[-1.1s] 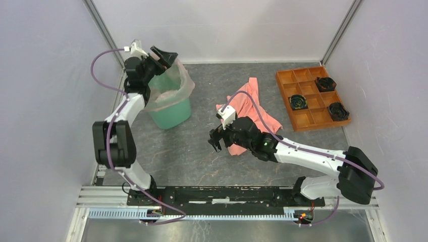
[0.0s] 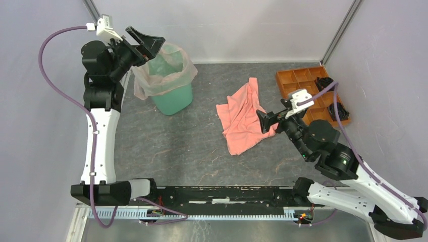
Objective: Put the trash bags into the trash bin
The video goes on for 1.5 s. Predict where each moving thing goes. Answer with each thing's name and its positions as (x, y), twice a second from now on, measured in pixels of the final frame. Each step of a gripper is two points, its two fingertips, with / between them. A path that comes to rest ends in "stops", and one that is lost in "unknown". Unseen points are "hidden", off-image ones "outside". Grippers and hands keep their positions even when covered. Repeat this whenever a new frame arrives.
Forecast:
robot's left gripper: (149, 46)/(163, 39) (142, 52)/(150, 46) (145, 48)/(152, 42) (140, 43)/(149, 35)
robot's right gripper: (257, 109)/(280, 99) (248, 115)/(269, 103) stops

